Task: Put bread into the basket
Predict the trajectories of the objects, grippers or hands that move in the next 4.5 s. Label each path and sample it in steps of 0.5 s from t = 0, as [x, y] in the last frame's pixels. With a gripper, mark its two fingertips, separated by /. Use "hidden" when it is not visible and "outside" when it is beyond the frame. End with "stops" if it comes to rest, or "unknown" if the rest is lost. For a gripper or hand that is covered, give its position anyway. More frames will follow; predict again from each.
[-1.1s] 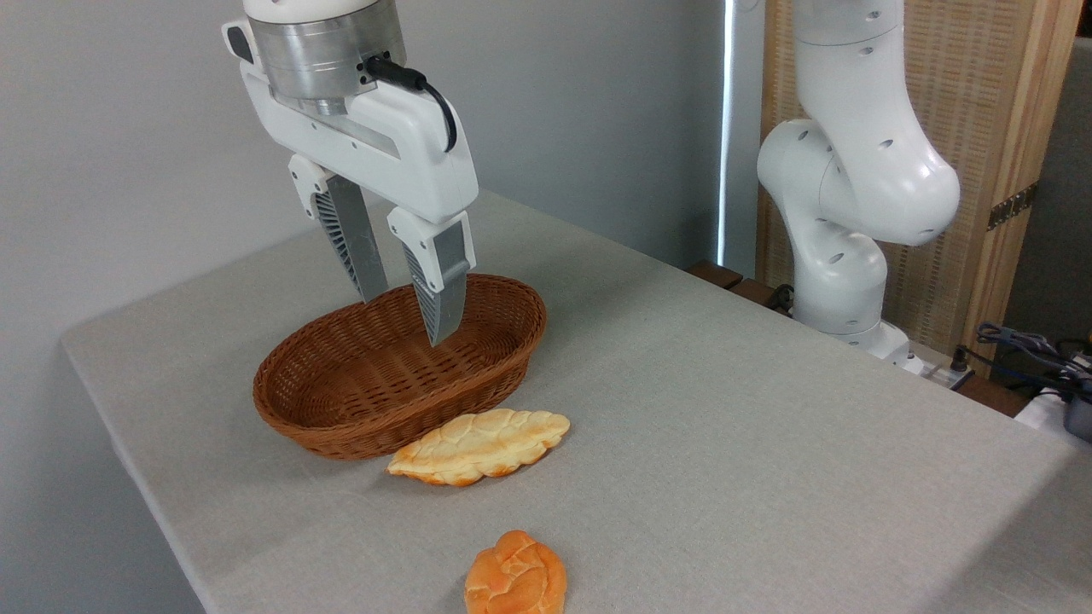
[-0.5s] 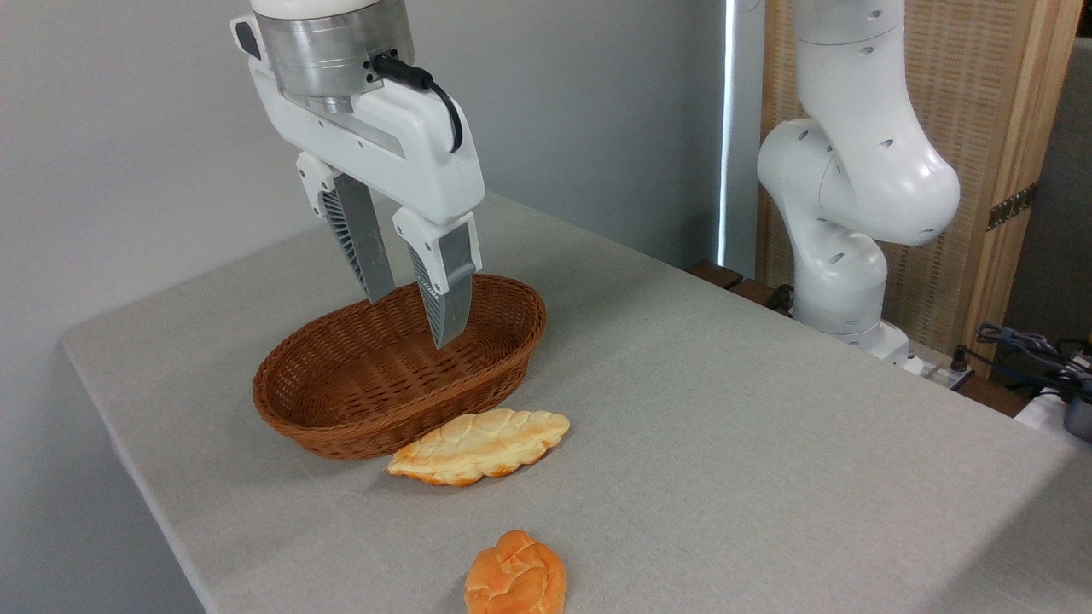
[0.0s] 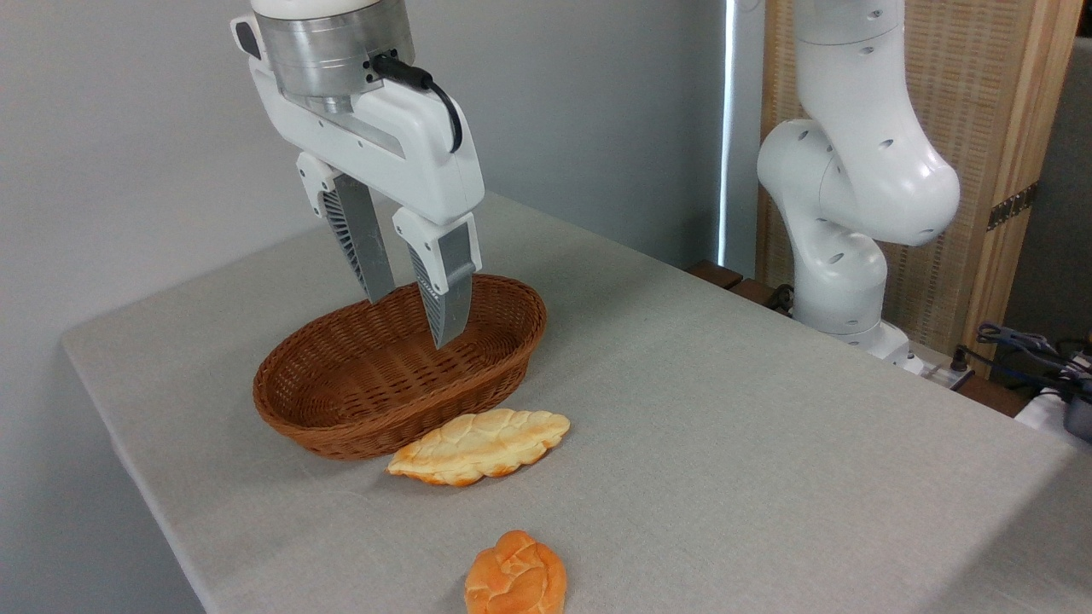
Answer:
round orange bread roll: [515, 582] [515, 582] [515, 582] [515, 582] [514, 583] [513, 586] [514, 587] [413, 452] [382, 336] [383, 334]
robot gripper: [379, 302]/[442, 348] [407, 342]/[468, 391] [437, 419]/[498, 470] [470, 519]/[531, 573] [481, 568]/[546, 612] [486, 575]/[538, 612] [493, 583]/[526, 612] [396, 440]/[425, 469] [374, 331]/[389, 350] [365, 302]/[382, 331]

